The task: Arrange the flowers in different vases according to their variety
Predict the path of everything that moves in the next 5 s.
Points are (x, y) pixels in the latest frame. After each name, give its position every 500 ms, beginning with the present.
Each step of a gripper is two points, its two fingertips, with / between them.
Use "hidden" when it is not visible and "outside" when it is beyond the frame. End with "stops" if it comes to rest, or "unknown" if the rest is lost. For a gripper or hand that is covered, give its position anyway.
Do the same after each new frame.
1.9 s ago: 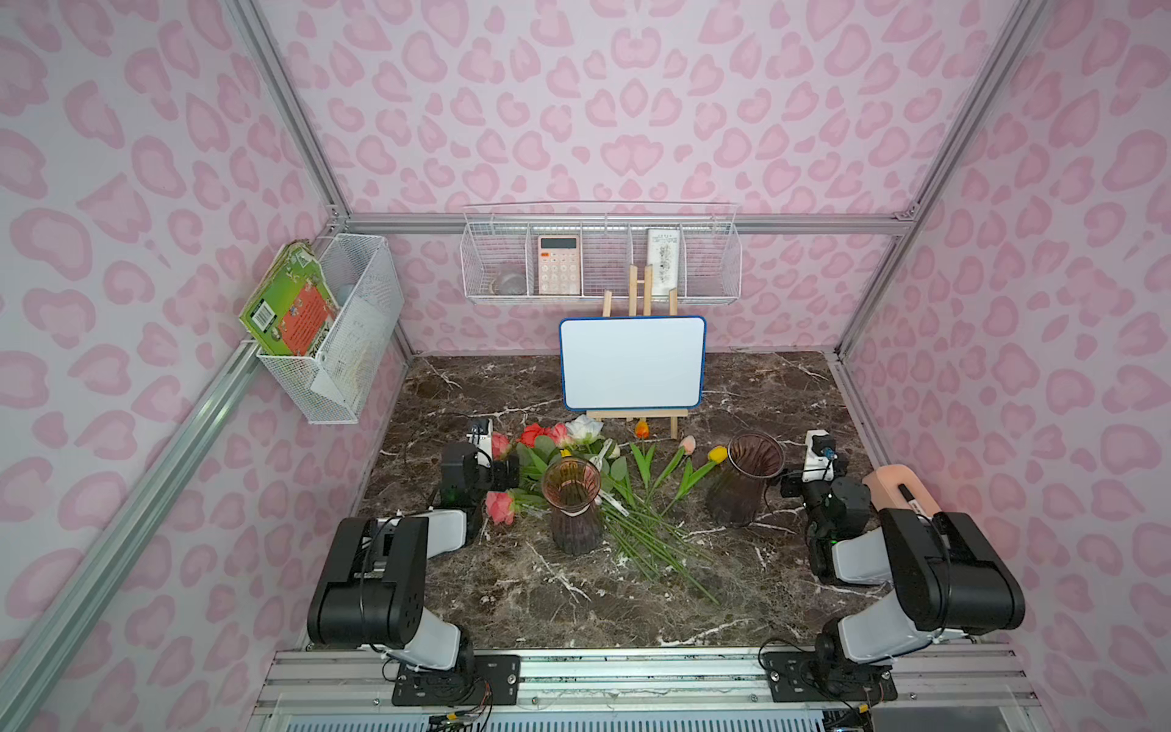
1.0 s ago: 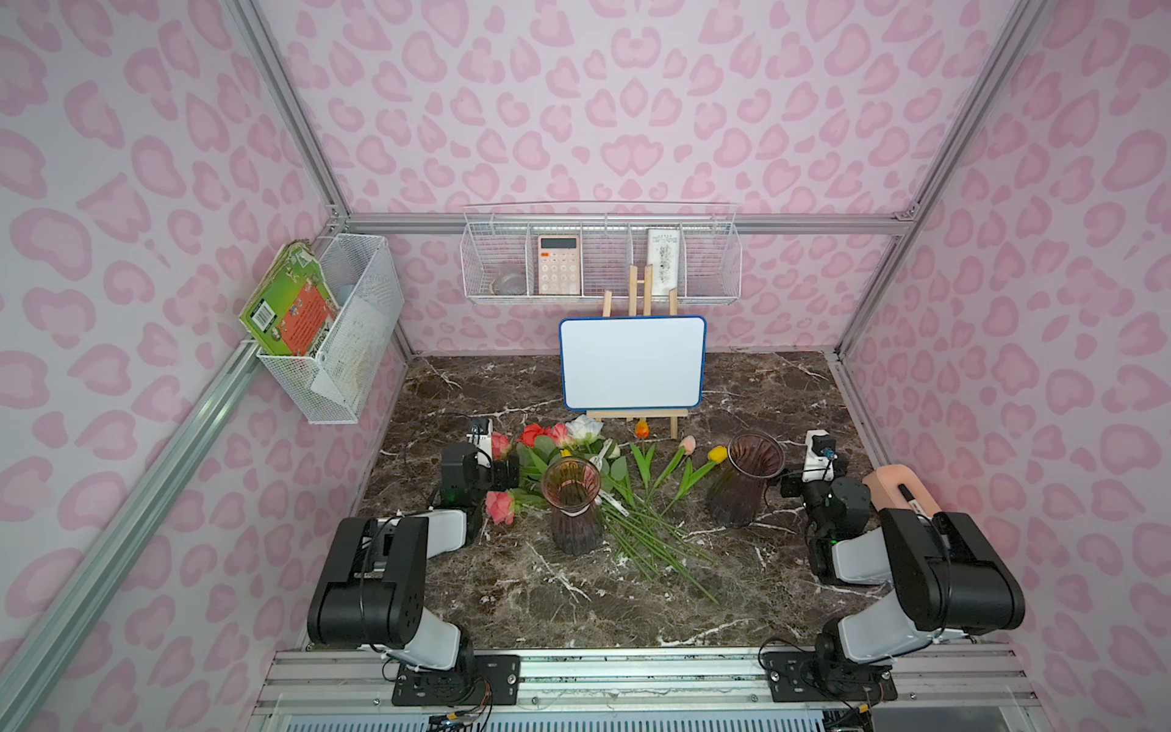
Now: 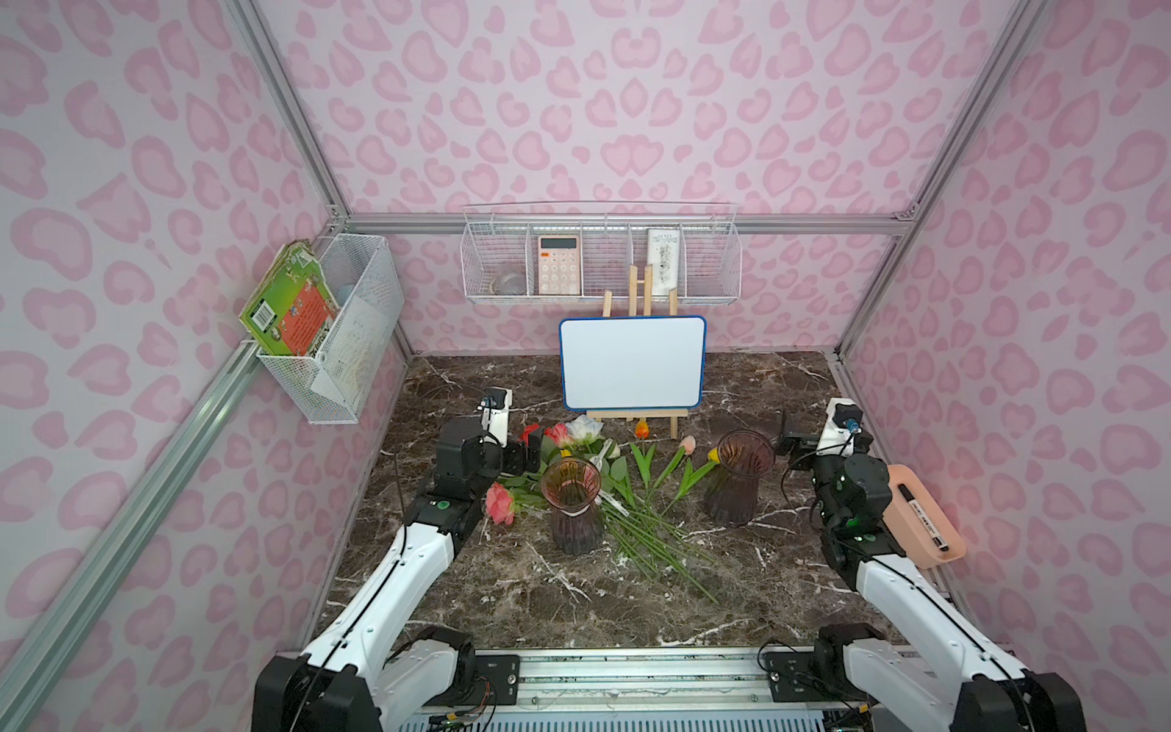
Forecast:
pink rose: (556, 507) (556, 507) (556, 507) (556, 507) (556, 507) (560, 503) (567, 496) stops
cream tulip: (556, 494) (556, 494) (556, 494) (556, 494) (556, 494) (560, 490) (567, 481) (572, 476) stops
pink rose: (553, 481) (553, 481) (553, 481) (553, 481) (553, 481) (554, 479) (564, 468) stops
white rose: (543, 496) (543, 496) (543, 496) (543, 496) (543, 496) (547, 492) (554, 481) (556, 476) stops
robot's left gripper: (495, 419)/(541, 427) (485, 420)/(533, 419) (498, 460)/(539, 447) (491, 516)/(528, 495) (525, 516)/(545, 500) (545, 499)/(558, 488) (555, 476)/(566, 466) (561, 454)/(571, 444) (563, 451)/(576, 440) (532, 459)/(558, 441) (518, 475)/(547, 456)
robot's right gripper: (785, 413)/(838, 416) (824, 401)/(876, 416) (738, 393)/(774, 389) (637, 448)/(669, 430) (624, 458)/(652, 445) (617, 484)/(635, 473) (621, 479)/(632, 472) (626, 481)/(639, 471) (631, 473)/(642, 465) stops

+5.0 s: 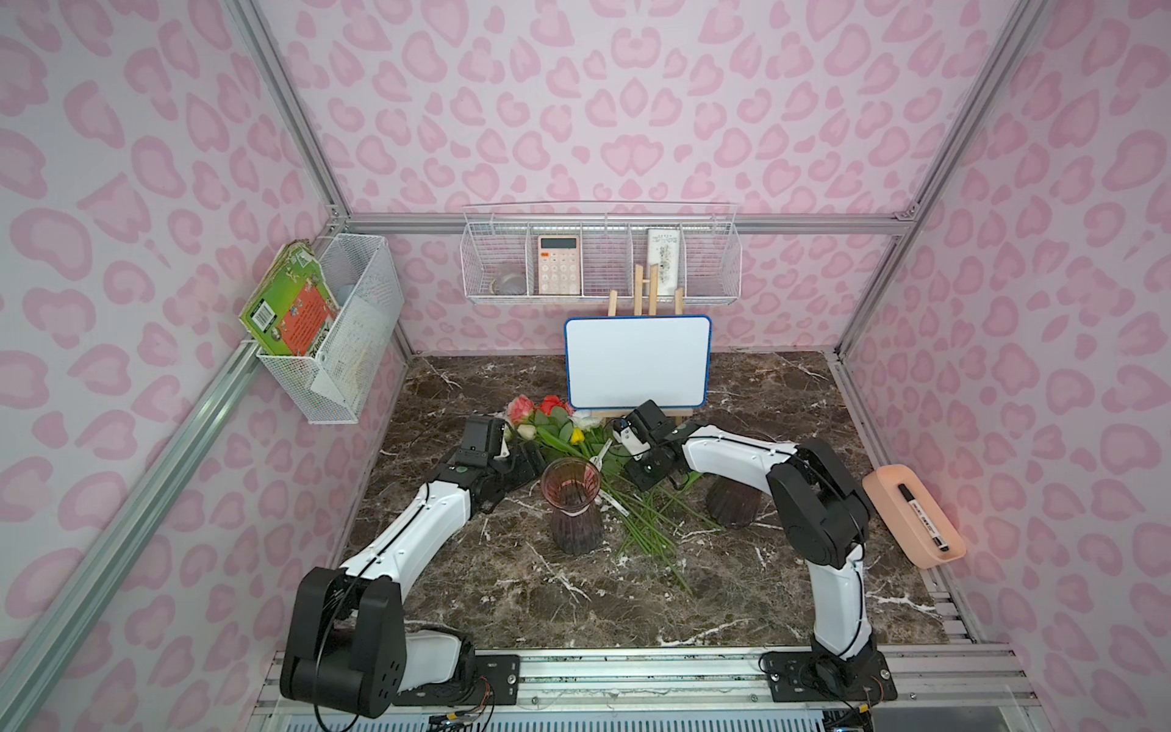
white rose: (629, 472) (637, 467) (637, 470) (638, 467) (640, 465) (672, 431) (752, 350) (796, 309) (781, 370) (772, 406) (772, 406)
robot's left gripper: (518, 475)/(547, 456) (494, 482)/(528, 462) (489, 496)/(525, 475) (492, 500)/(527, 479) (491, 498)/(526, 477) (487, 496)/(522, 475) (487, 495)/(522, 474) (488, 498)/(525, 477) (496, 503)/(531, 479) (500, 501)/(528, 478) (489, 523)/(516, 499)
robot's right gripper: (635, 476)/(642, 471) (636, 453)/(638, 452) (636, 465)/(642, 459) (647, 484)/(659, 475) (650, 469)/(651, 467) (650, 436)/(652, 434) (707, 376)/(710, 375) (779, 358)/(782, 358) (762, 397)/(777, 394) (702, 411)/(726, 396) (644, 470)/(660, 458)

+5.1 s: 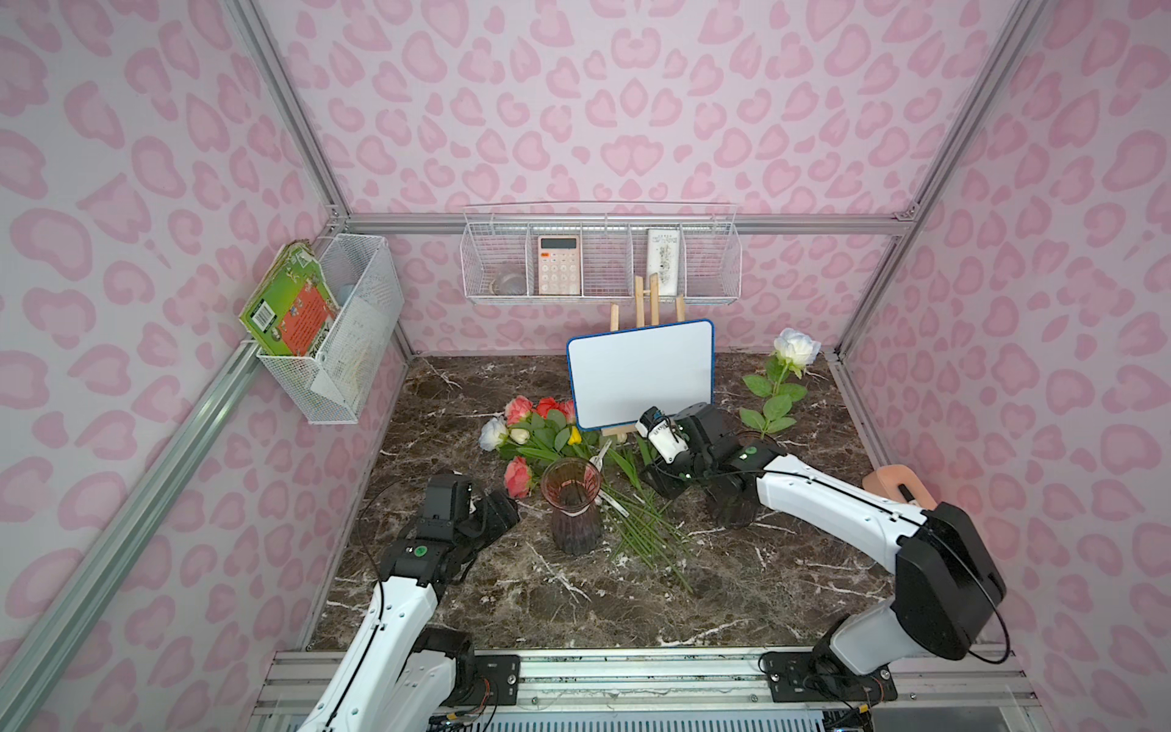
pink rose: (574, 494) (578, 492) (582, 490) (577, 456) (573, 422) (547, 390) (542, 404) (545, 412) (547, 404) (563, 380) (590, 345)
cream tulip: (569, 470) (571, 470) (573, 470) (588, 448) (603, 426) (631, 476) stops
pink rose: (564, 459) (564, 457) (564, 456) (569, 443) (574, 430) (567, 406) (569, 426) (569, 426) (569, 428) (565, 429) (558, 429)
white rose: (549, 470) (550, 469) (551, 468) (549, 445) (548, 421) (542, 436) stops
robot's left gripper: (488, 526)/(516, 502) (491, 528)/(519, 504) (491, 527)/(518, 503) (487, 524)/(515, 500) (487, 497)/(517, 473) (507, 455)/(533, 433) (526, 442)/(546, 419) (545, 427)/(556, 409) (558, 408)/(559, 406) (552, 378)/(553, 377) (580, 345)/(581, 344)
robot's right gripper: (640, 477)/(654, 465) (633, 506)/(644, 495) (636, 503)/(638, 501) (638, 476)/(639, 474) (634, 457)/(635, 455) (592, 423)/(594, 422) (584, 436)/(585, 435) (586, 446)/(587, 444) (585, 446)/(586, 445) (599, 442)/(610, 428) (647, 407)/(666, 390)

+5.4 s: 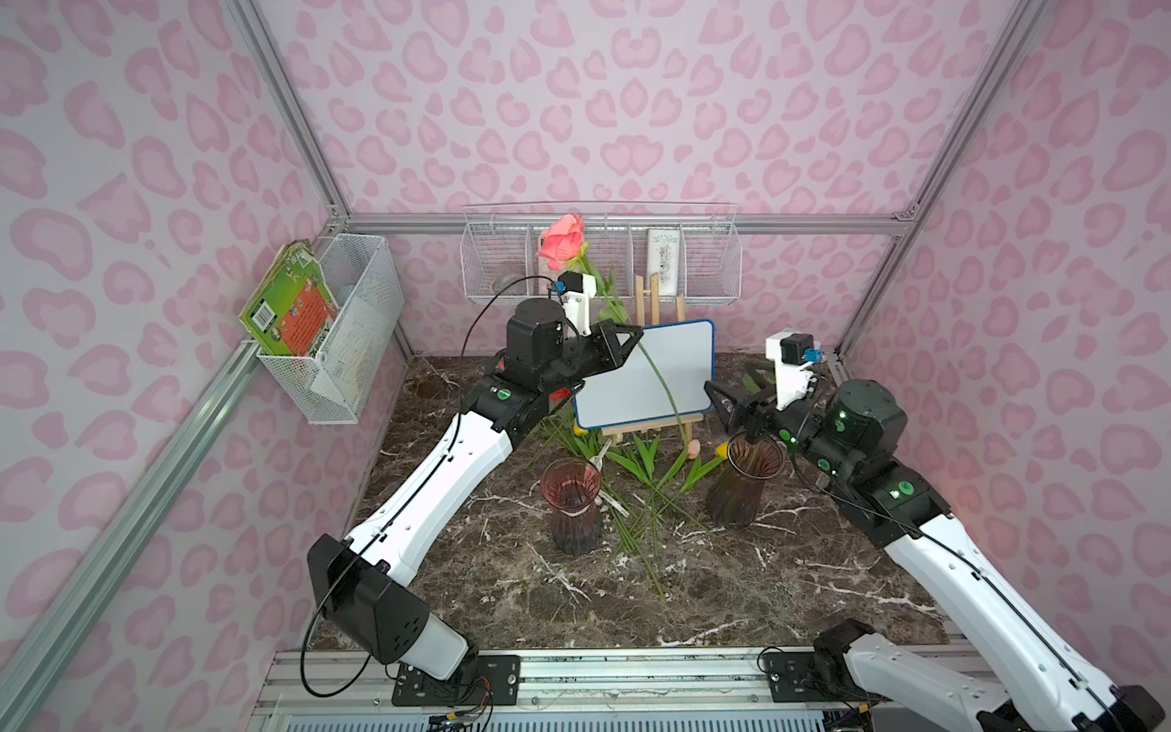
white rose: (772, 406) (772, 406) (772, 406) (774, 407) (794, 412) stops
pink rose: (611, 317) (683, 322) (710, 329) (742, 385) (752, 400) stops
robot's left gripper: (636, 326)/(637, 325) (709, 336)/(711, 336) (732, 339)/(734, 339) (735, 380)/(758, 388) (629, 379)/(675, 394) (509, 443)/(554, 431) (494, 486)/(532, 462) (494, 488)/(531, 465) (491, 487)/(528, 463) (489, 488)/(527, 464) (534, 452)/(564, 435)
robot's right gripper: (706, 384)/(743, 365) (772, 386)/(820, 381) (776, 395)/(823, 390) (760, 412)/(803, 403) (688, 468)/(716, 446) (658, 492)/(681, 476) (662, 497)/(674, 488) (664, 502)/(668, 499) (665, 485)/(666, 484) (661, 491)/(662, 490) (680, 481)/(681, 481)

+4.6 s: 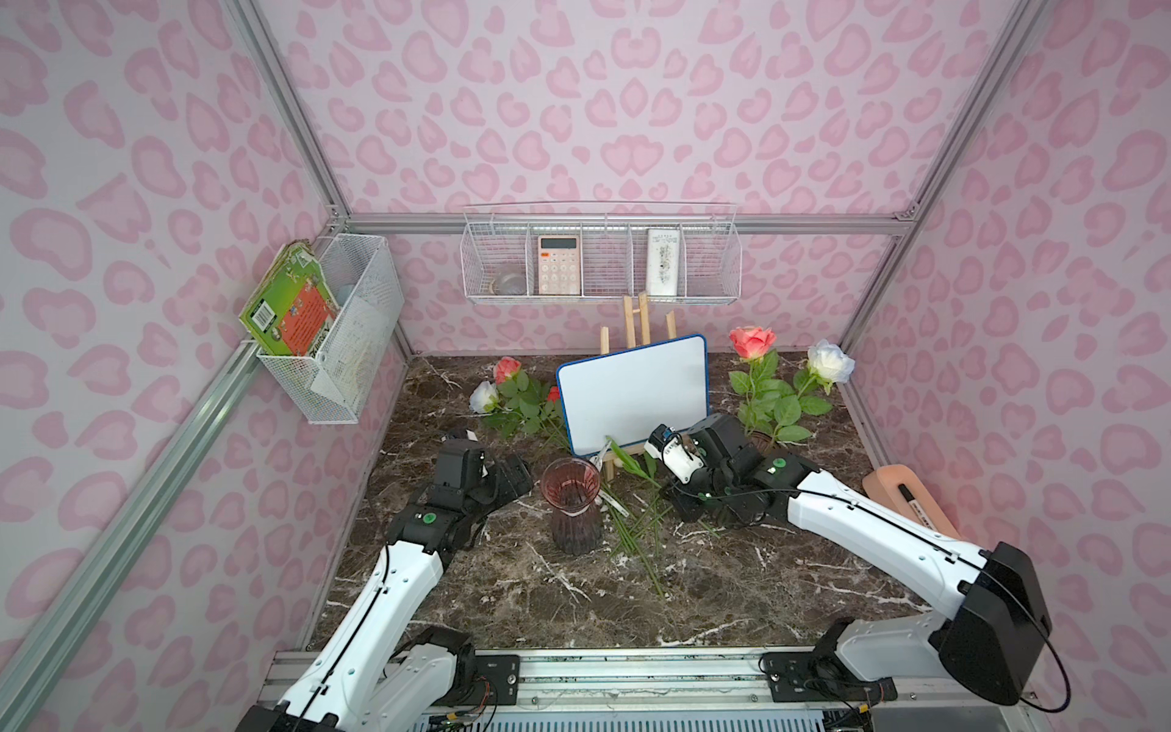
cream tulip: (646, 474) (653, 468) (654, 485) (652, 465) (629, 398) (581, 375) (545, 368) (548, 411) (564, 465) stops
robot's left gripper: (490, 488)/(527, 464) (546, 446)/(574, 431) (570, 434)/(594, 423) (556, 427)/(584, 416) (505, 435)/(543, 420) (481, 463)/(520, 443) (479, 464)/(517, 444) (480, 467)/(518, 446) (489, 472)/(526, 455) (557, 457)/(598, 466) (657, 490)/(691, 511)
robot's right gripper: (660, 494)/(661, 493) (681, 479)/(682, 478) (664, 509)/(665, 508) (672, 500)/(674, 499) (649, 440)/(650, 439) (580, 417)/(581, 416) (559, 425)/(560, 423) (559, 456)/(567, 445) (592, 465)/(609, 444) (701, 478)/(725, 465) (749, 488)/(781, 483)

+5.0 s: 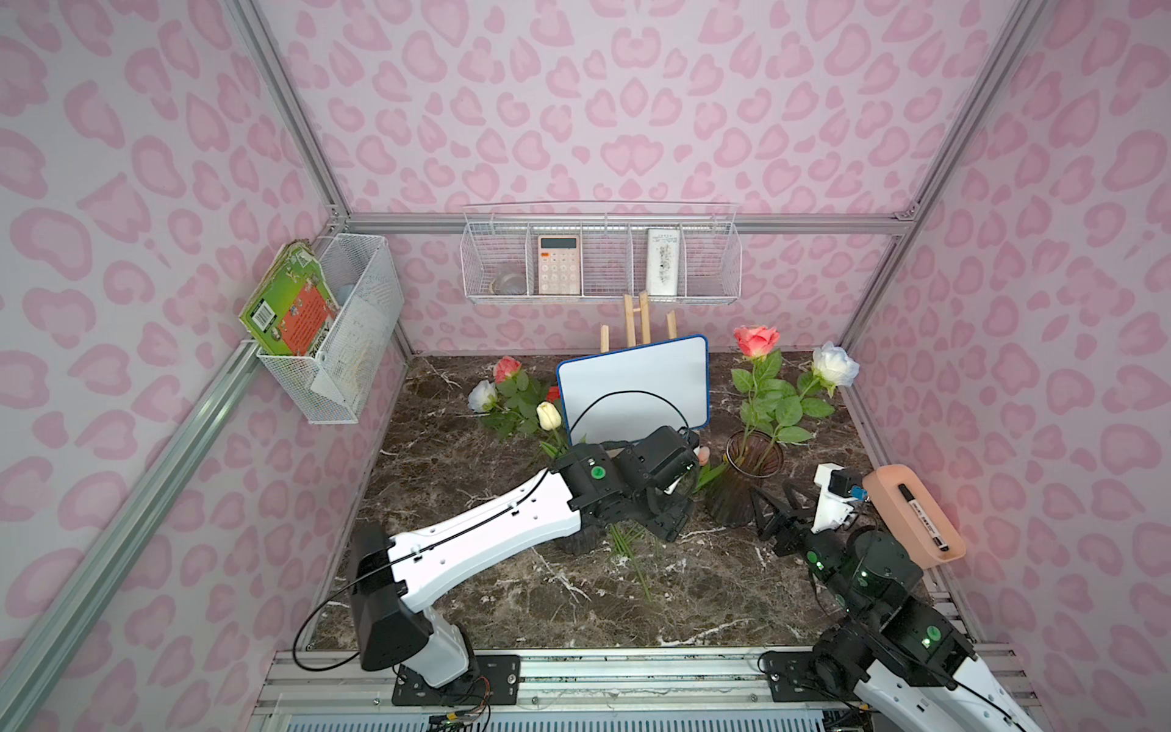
yellow tulip: (688, 492) (688, 492) (688, 492) (688, 492) (692, 489) (692, 489) (677, 472) (682, 426) (619, 378) (593, 381) (571, 403)
robot's left gripper: (657, 490)/(691, 511) (683, 508)/(702, 521) (676, 508)/(692, 518) (679, 510)/(683, 513) (675, 494)/(692, 505) (677, 501)/(685, 506) (670, 486)/(671, 487) (663, 455)/(665, 456) (596, 414)/(597, 415) (580, 423)/(581, 424) (567, 445)/(572, 446)
robot's right gripper: (749, 488)/(781, 483) (751, 489)/(784, 485) (750, 490)/(783, 485) (746, 491)/(779, 486) (741, 493)/(774, 487) (737, 495)/(771, 488) (733, 497)/(766, 489) (700, 510)/(733, 497) (660, 529)/(696, 510) (642, 500)/(682, 494) (646, 488)/(669, 491)

